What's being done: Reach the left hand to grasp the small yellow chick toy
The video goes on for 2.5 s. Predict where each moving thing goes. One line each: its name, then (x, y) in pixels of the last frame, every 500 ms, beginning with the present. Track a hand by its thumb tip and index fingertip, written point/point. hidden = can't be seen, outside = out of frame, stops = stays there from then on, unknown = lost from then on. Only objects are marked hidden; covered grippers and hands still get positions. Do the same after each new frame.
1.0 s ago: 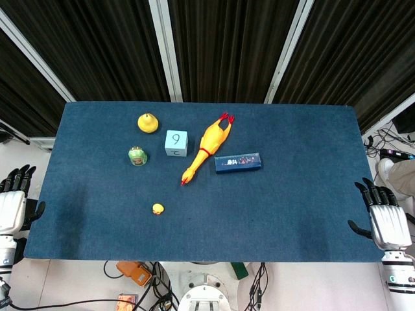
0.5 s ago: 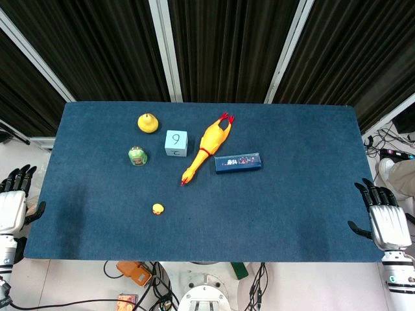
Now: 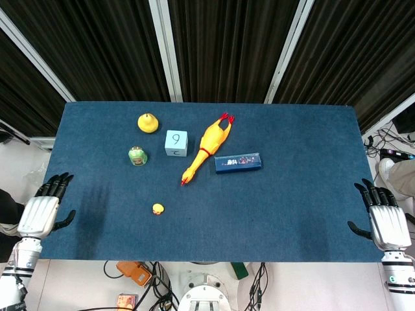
left robot hand: (74, 211)/(73, 176) (120, 218)/(127, 185) (136, 216)/(145, 190) (146, 219)/(154, 198) (154, 219)/(161, 205) (156, 216)/(161, 205)

